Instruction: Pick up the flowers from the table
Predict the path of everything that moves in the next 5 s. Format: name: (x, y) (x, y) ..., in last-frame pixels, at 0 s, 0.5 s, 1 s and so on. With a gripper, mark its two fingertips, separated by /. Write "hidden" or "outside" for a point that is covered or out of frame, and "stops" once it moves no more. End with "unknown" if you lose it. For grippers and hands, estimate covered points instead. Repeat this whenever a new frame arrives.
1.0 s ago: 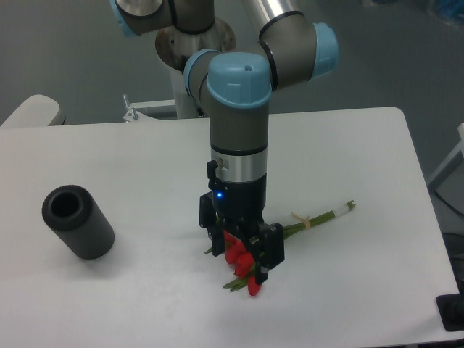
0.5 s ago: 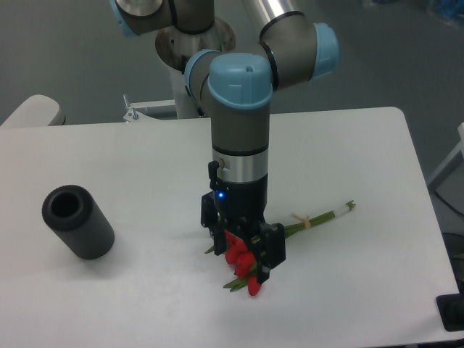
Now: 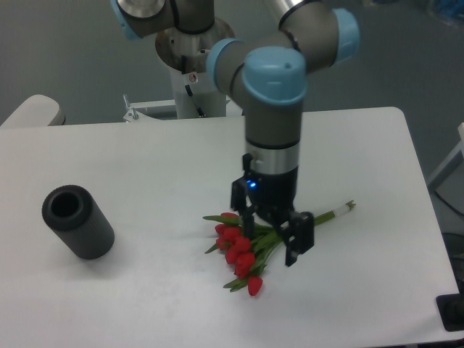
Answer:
bouquet of red tulips: (262, 241) (262, 241) (262, 241) (262, 241) (262, 241) (262, 241) (263, 242) (265, 248) (265, 255) (253, 250) (242, 245)
gripper: (289, 261)/(251, 235) (307, 226)/(274, 199) (303, 226)/(274, 199) (307, 244)/(279, 218) (299, 239)/(272, 213) (290, 242)/(265, 216) (281, 247)/(263, 228) (282, 246)/(272, 237) (286, 255)/(276, 244) (272, 263)/(260, 252) (271, 259)/(255, 248)

